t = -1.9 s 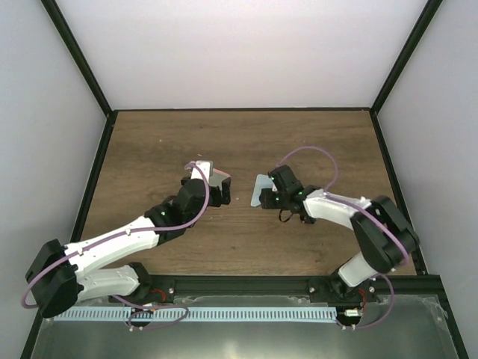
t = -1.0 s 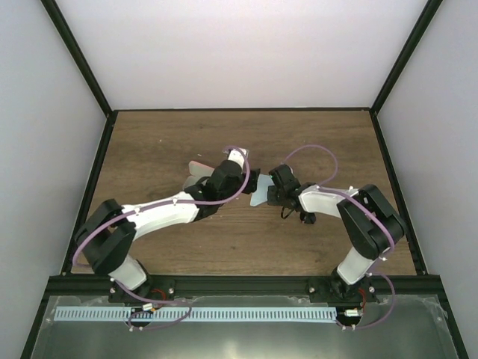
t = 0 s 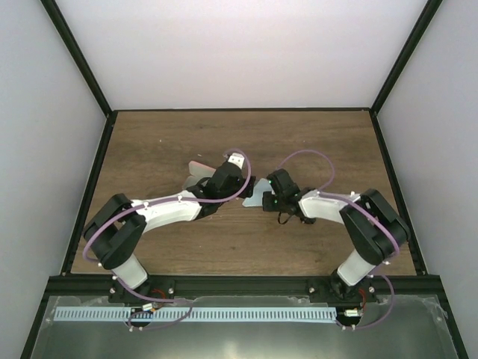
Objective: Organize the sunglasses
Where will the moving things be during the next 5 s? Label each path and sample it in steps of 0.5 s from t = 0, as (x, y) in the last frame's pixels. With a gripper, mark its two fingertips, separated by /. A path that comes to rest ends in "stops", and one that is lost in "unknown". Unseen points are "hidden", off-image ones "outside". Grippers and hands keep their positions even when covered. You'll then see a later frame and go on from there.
left gripper: (255, 180)/(251, 197) (255, 183)/(251, 199) (252, 183)/(249, 199) (255, 180)/(252, 194) (258, 177)/(255, 190) (262, 179)/(259, 191) (266, 181)/(262, 193) (263, 180)/(259, 190) stops
right gripper: (263, 202)/(263, 206) (266, 200)/(266, 205) (269, 192)/(269, 204) (272, 187)/(272, 196) (275, 182)/(274, 187) stops

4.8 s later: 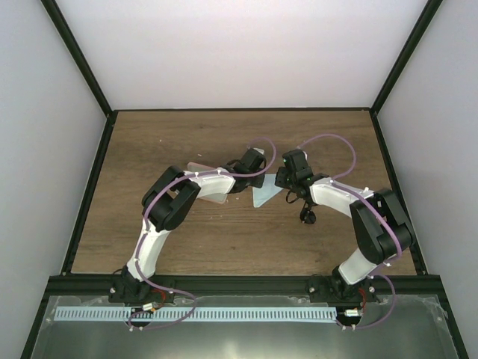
left gripper: (264, 177)/(260, 187) (263, 178)/(259, 189) (262, 180)/(258, 190) (262, 179)/(259, 189) (262, 181)/(260, 188) (261, 185)/(260, 188) stops

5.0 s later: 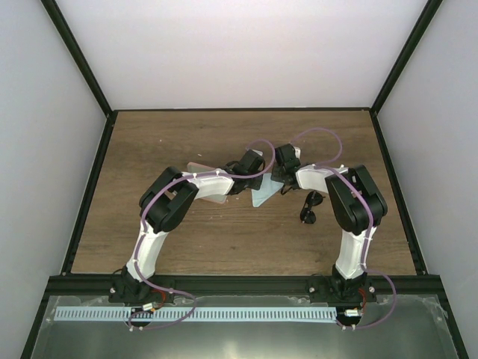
light blue cleaning cloth: (264, 187) (264, 187) (264, 189) (263, 185) (269, 186) (268, 186) (271, 200) (269, 204) (268, 202) stops
left gripper: (260, 185)/(259, 188) (260, 185)/(259, 188) (257, 189)/(257, 192) (256, 186)/(255, 190) (261, 189)/(260, 193) (260, 190)/(259, 193) (267, 201)/(265, 205) (261, 206)/(260, 209) (268, 198)/(266, 202) (272, 191)/(270, 195) (272, 190)/(270, 194)
right gripper: (273, 176)/(272, 179) (273, 176)/(272, 180) (271, 178)/(271, 182) (274, 178)/(273, 181) (275, 182)/(275, 185) (278, 187)/(277, 190) (282, 203)/(281, 207) (279, 207)/(279, 211) (278, 199)/(278, 202) (277, 192)/(277, 195) (276, 191)/(276, 194)

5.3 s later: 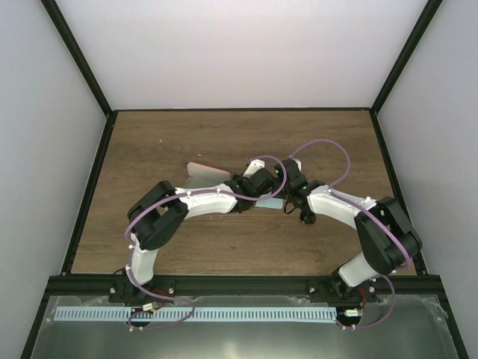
left gripper: (272, 190)/(270, 194) (271, 189)/(270, 193) (270, 187)/(268, 191) (269, 187)/(267, 191) (268, 187)/(267, 191) (266, 189)/(264, 194) (260, 193)/(257, 203) (256, 183)/(253, 201) (263, 164)/(262, 183) (261, 152)/(261, 170) (252, 149)/(252, 166)
right gripper: (276, 191)/(275, 194) (275, 193)/(274, 198) (274, 198)/(273, 203) (274, 200)/(273, 204) (273, 201)/(273, 206) (272, 198)/(272, 203) (269, 192)/(268, 200) (278, 181)/(278, 197) (281, 166)/(280, 183) (281, 159)/(281, 173) (281, 159)/(282, 173)

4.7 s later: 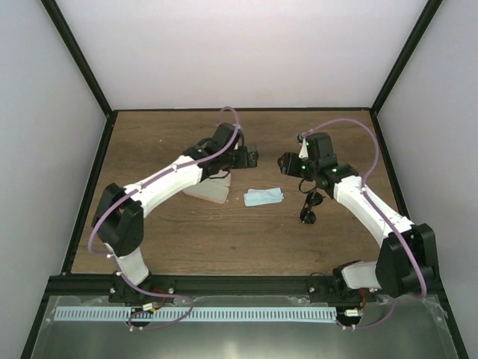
left gripper: (255, 148)/(255, 165) (249, 151)/(249, 167) (244, 162)/(244, 177) (245, 168)/(244, 181) (247, 171)/(246, 184) (251, 172)/(250, 185) (253, 173)/(251, 186) (254, 175)/(252, 187) (255, 181)/(252, 192) (255, 184)/(252, 194) (254, 189)/(252, 193)
right gripper: (280, 158)/(282, 172) (282, 160)/(282, 174) (282, 172)/(281, 185) (282, 180)/(281, 194) (282, 184)/(281, 198) (282, 183)/(281, 196) (281, 185)/(279, 194) (280, 190)/(280, 194) stops

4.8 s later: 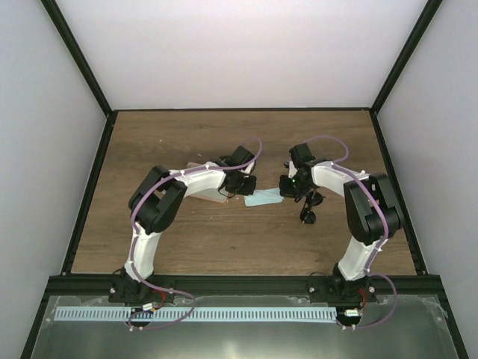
right gripper: (280, 190)/(280, 194) (280, 187)/(280, 191) (280, 184)/(280, 188) (278, 178)/(278, 182) (277, 178)/(277, 181) (277, 181)/(277, 185) (278, 184)/(278, 187) (278, 185)/(278, 188) stops

